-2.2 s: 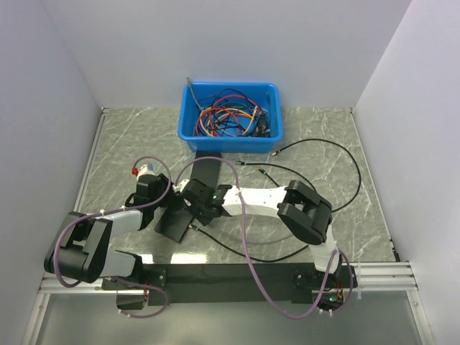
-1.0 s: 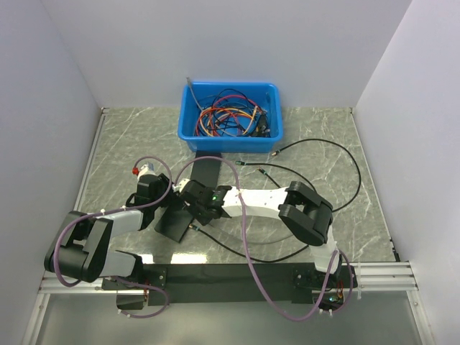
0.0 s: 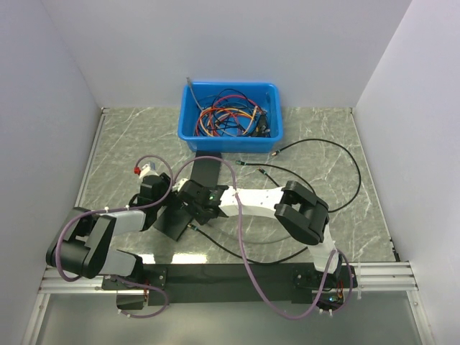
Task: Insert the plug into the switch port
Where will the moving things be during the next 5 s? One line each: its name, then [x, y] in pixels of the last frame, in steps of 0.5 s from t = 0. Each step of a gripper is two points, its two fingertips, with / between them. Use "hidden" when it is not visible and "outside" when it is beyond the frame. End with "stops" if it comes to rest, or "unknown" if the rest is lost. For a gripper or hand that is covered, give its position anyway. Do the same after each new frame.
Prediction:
black network switch: [175, 217] [175, 216] [175, 215] [176, 215] [176, 215] [175, 213] [169, 205] [166, 202] stops
black ethernet cable: [267, 219] [267, 219] [266, 219] [266, 219] [266, 219] [264, 220] [255, 222] [251, 222] stops
robot's left gripper: [177, 192]/[184, 187] [178, 191]/[184, 186] [178, 190]/[185, 185] [179, 189]/[185, 185] [179, 189]/[185, 184] [179, 189]/[185, 184] [185, 188]/[191, 184] [182, 190]/[188, 185] [182, 196]/[191, 190] [195, 207]/[203, 203] [192, 203]/[201, 199]
robot's right gripper: [200, 219]/[201, 217] [200, 218]/[201, 217] [200, 218]/[201, 216] [200, 217]/[202, 216] [200, 216]/[201, 215] [199, 216]/[201, 214] [191, 207]/[192, 206] [185, 206]/[192, 201] [193, 203]/[206, 195] [211, 181]/[228, 174] [217, 186]/[233, 179]

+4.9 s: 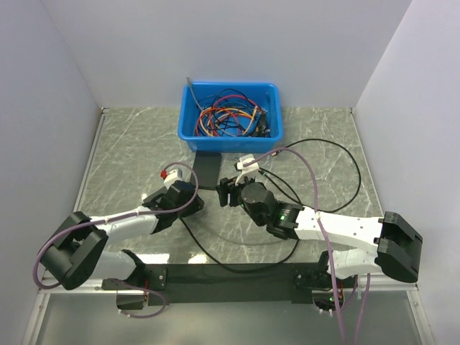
black network switch: [168, 204] [153, 194] [140, 186] stops
grey ethernet cable: [239, 237] [225, 230] [211, 221] stops
black ethernet cable: [250, 222] [238, 218] [226, 214] [226, 214] [226, 214] [226, 214] [224, 215] [222, 217] stops
robot's left gripper: [192, 205]/[202, 201] [171, 194]/[180, 188] [126, 188]/[133, 177] [124, 166]/[131, 156] [159, 176]/[168, 169] [165, 181]/[174, 175] [167, 182]/[175, 175] [166, 182]/[175, 176] stops
robot's right gripper: [217, 186]/[233, 179] [217, 188]/[233, 181] [214, 192]/[230, 185] [234, 176]/[249, 173] [273, 176]/[292, 179] [284, 186]/[303, 188] [276, 193]/[294, 194] [266, 193]/[282, 193] [261, 192]/[272, 192] [258, 183]/[268, 183] [258, 177]/[264, 177]

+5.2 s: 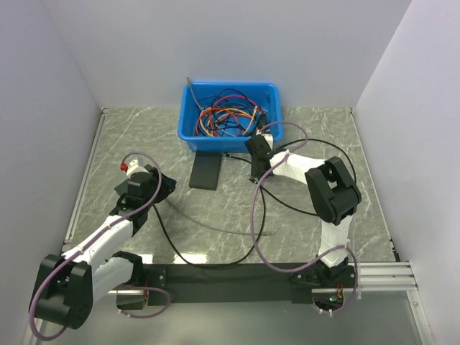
black ethernet cable: [219, 218] [230, 223] stops
black ethernet cable: [311, 180] [311, 179] [311, 179] [311, 179] [311, 179] [311, 179] [308, 183] [299, 196] [282, 198] [270, 199] [267, 200]
robot's left gripper: [165, 187]/[174, 181] [166, 187]/[175, 180] [177, 193]/[186, 188] [180, 196]/[190, 191] [180, 195]/[189, 190] [180, 197]/[190, 192] [180, 197]/[190, 192] [179, 194]/[189, 190] [193, 194]/[200, 192] [198, 185]/[203, 189] [192, 182]/[197, 185]
robot's right gripper: [259, 176]/[259, 176] [282, 187]/[282, 187] [288, 196]/[300, 204] [248, 181]/[256, 181] [254, 181]/[261, 182] [258, 182]/[265, 182] [258, 179]/[258, 179] [248, 185]/[248, 185] [220, 193]/[220, 193] [210, 200]/[210, 200] [209, 201]/[209, 201]

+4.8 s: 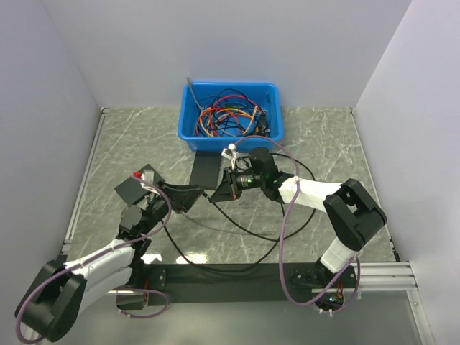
robot's left gripper: [197, 185]/[202, 189] [188, 181]/[194, 183] [195, 184]/[200, 184] [201, 186]/[201, 186] [196, 191]/[196, 191] stops
robot's right gripper: [210, 201]/[210, 201] [209, 201]/[209, 201] [207, 200]/[207, 200] [208, 202]/[208, 202] [206, 201]/[215, 194] [199, 204]/[208, 196] stops

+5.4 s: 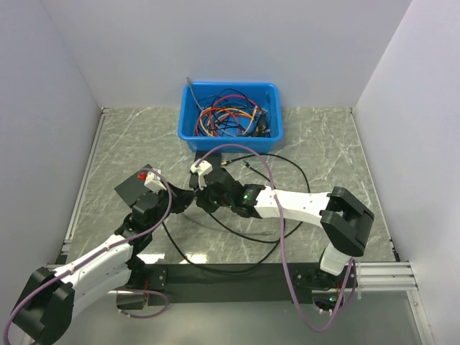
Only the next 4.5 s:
black network switch: [206, 170] [206, 170] [206, 170] [206, 170] [204, 171] [199, 183] [195, 196] [196, 200] stops
black ethernet cable: [260, 200] [262, 199] [268, 198] [271, 195] [267, 194] [264, 202] [265, 211] [269, 212] [266, 211] [264, 210]
robot's left gripper: [196, 192]/[196, 192] [194, 192]/[197, 191] [177, 178]/[190, 170] [180, 166]/[192, 159] [193, 166]/[203, 160] [189, 176]/[200, 172] [193, 185]/[204, 181] [196, 179]/[207, 176] [195, 180]/[207, 177] [193, 184]/[204, 182]
robot's right gripper: [198, 203]/[199, 202] [198, 203]/[199, 202] [229, 181]/[230, 181] [227, 179]/[228, 179] [219, 180]/[220, 180] [213, 194]/[215, 194] [211, 215]/[213, 215] [219, 210]/[220, 209] [215, 219]/[216, 218] [212, 219]/[213, 218]

